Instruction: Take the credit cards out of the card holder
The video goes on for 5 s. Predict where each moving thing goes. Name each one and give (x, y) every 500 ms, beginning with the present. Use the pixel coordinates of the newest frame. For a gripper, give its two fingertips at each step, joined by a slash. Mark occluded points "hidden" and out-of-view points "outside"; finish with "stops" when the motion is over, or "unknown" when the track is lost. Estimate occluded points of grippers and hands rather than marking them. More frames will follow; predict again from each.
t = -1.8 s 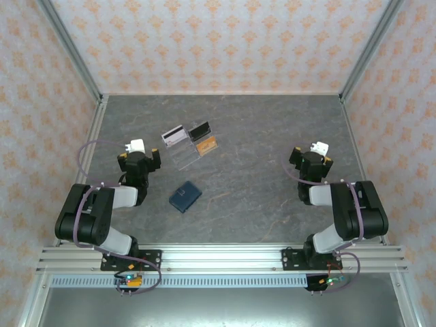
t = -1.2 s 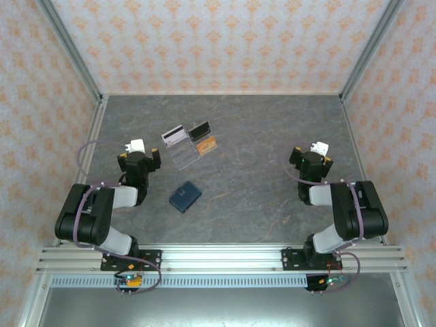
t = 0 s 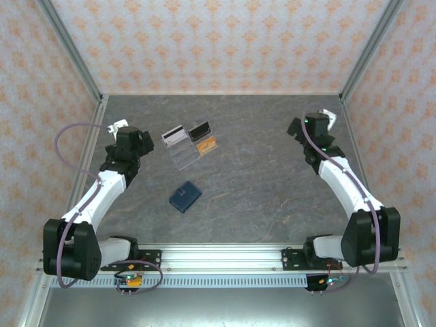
dark blue card holder: (185, 197) (185, 197) (186, 196) (189, 194) (192, 192) (194, 190) (197, 187) (199, 185) (201, 183) (202, 172) (208, 159)
robot's left gripper: (118, 146)/(142, 136) (119, 152)/(142, 141) (117, 153)/(140, 140) (119, 154)/(141, 141) (122, 158)/(144, 145) (140, 163)/(159, 151) (172, 187)/(181, 180) (186, 185)/(192, 180) (190, 183)/(194, 179) (193, 175)/(195, 174) (206, 152)/(208, 152)
robot's right gripper: (298, 124)/(321, 136) (202, 169)/(224, 164) (178, 189)/(197, 178) (187, 186)/(206, 177) (194, 182)/(213, 175) (195, 185)/(210, 180) (199, 179)/(210, 177) (200, 178)/(208, 177) (201, 177)/(208, 178) (210, 170)/(222, 173) (259, 146)/(275, 154)

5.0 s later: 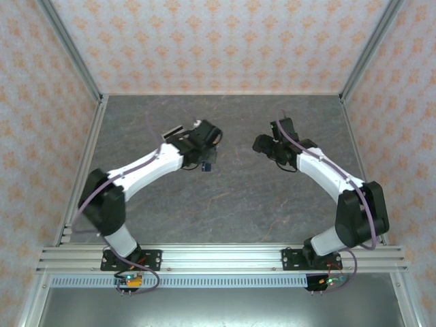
dark blue card holder: (208, 159) hidden (223, 171) (222, 171) (230, 170) (240, 169) (248, 168) (247, 167) (245, 168) (243, 168) (238, 169)
robot's left gripper: (205, 152)/(207, 152) (222, 159)/(226, 161) (208, 161)/(225, 165) (166, 152)/(191, 147) (155, 157)/(179, 148) (155, 158)/(179, 148) (159, 160)/(182, 150) (164, 163)/(187, 153) (183, 166)/(203, 156) (208, 173)/(222, 166) (219, 171)/(228, 166)
robot's right gripper: (258, 145)/(274, 153) (279, 149)/(296, 159) (271, 148)/(288, 157) (217, 164)/(236, 163) (214, 167)/(233, 164) (238, 161)/(255, 163) (235, 154)/(254, 157) (234, 159)/(256, 160) (233, 168)/(250, 171) (248, 163)/(259, 165) (243, 167)/(250, 169)

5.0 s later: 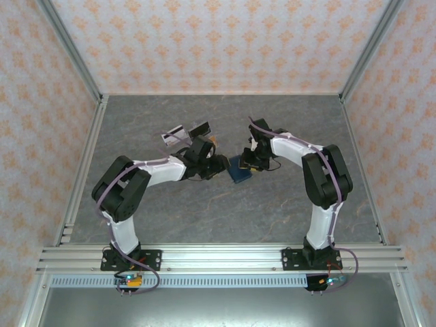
dark blue card holder: (238, 169) (238, 169) (238, 168) (237, 168) (237, 167) (236, 167) (236, 167) (235, 167) (232, 168) (219, 168) (218, 168)
robot's left gripper: (219, 171)/(228, 166) (226, 171)/(232, 167) (228, 172)/(234, 168) (231, 169)/(233, 167) (231, 167)/(232, 166) (228, 166)/(229, 166) (227, 166)/(227, 166) (224, 167)/(228, 166) (204, 158)/(219, 152) (185, 160)/(204, 150) (183, 161)/(203, 150)
robot's right gripper: (243, 167)/(250, 169) (242, 168)/(249, 169) (241, 168)/(247, 169) (243, 168)/(252, 170) (238, 167)/(248, 169) (242, 164)/(249, 165) (242, 163)/(249, 164) (243, 165)/(245, 165) (245, 159)/(245, 159) (227, 157)/(227, 157) (227, 153)/(227, 153)

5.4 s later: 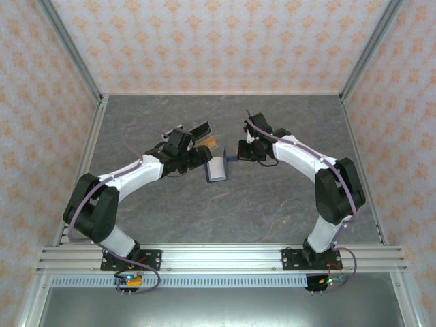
dark blue card holder: (218, 167) (222, 167) (225, 168) stops
robot's left gripper: (193, 164)/(208, 156) (209, 167)/(221, 163) (209, 167)/(220, 163) (213, 168)/(224, 163) (221, 168)/(232, 163) (233, 165)/(243, 160) (234, 168)/(242, 164) (234, 171)/(238, 169) (232, 171)/(233, 171) (211, 168)/(220, 165) (210, 170)/(219, 168)
robot's right gripper: (241, 156)/(241, 156) (250, 162)/(250, 162) (251, 164)/(251, 164) (250, 166)/(250, 166) (250, 170)/(251, 170) (254, 160)/(264, 163) (251, 160)/(258, 162) (252, 158)/(257, 160) (239, 159)/(241, 159) (242, 169)/(244, 170) (242, 169)/(245, 169)

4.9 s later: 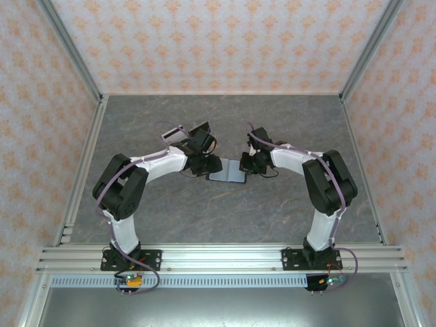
robot's left gripper: (209, 171)/(218, 169) (211, 170)/(220, 168) (213, 171)/(219, 170) (218, 169)/(224, 167) (228, 167)/(233, 166) (231, 171)/(236, 169) (228, 168)/(238, 164) (224, 165)/(230, 162) (224, 170)/(229, 167) stops
robot's right gripper: (242, 169)/(245, 169) (242, 169)/(245, 169) (241, 168)/(243, 168) (241, 168)/(243, 168) (242, 168)/(244, 169) (247, 164)/(250, 164) (247, 161)/(251, 162) (240, 164)/(243, 165) stops

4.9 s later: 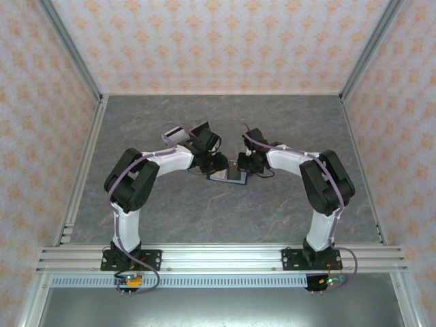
black credit card: (234, 171) (234, 171) (234, 171) (234, 171) (232, 170) (233, 169) (232, 169) (223, 164) (222, 157) (224, 142) (226, 132)
robot's left gripper: (221, 169)/(226, 167) (224, 170)/(227, 168) (225, 169)/(229, 168) (225, 171)/(229, 169) (226, 169)/(229, 167) (227, 168)/(229, 167) (227, 166)/(227, 166) (218, 161)/(218, 161) (217, 155)/(217, 155) (219, 140)/(219, 140) (219, 132)/(219, 132)
robot's right gripper: (241, 168)/(243, 168) (241, 168)/(243, 168) (241, 167)/(243, 168) (239, 167)/(241, 168) (238, 167)/(240, 168) (238, 167)/(240, 167) (239, 167)/(240, 167) (241, 170)/(244, 170) (232, 155)/(242, 159) (226, 133)/(232, 142) (226, 127)/(227, 130)

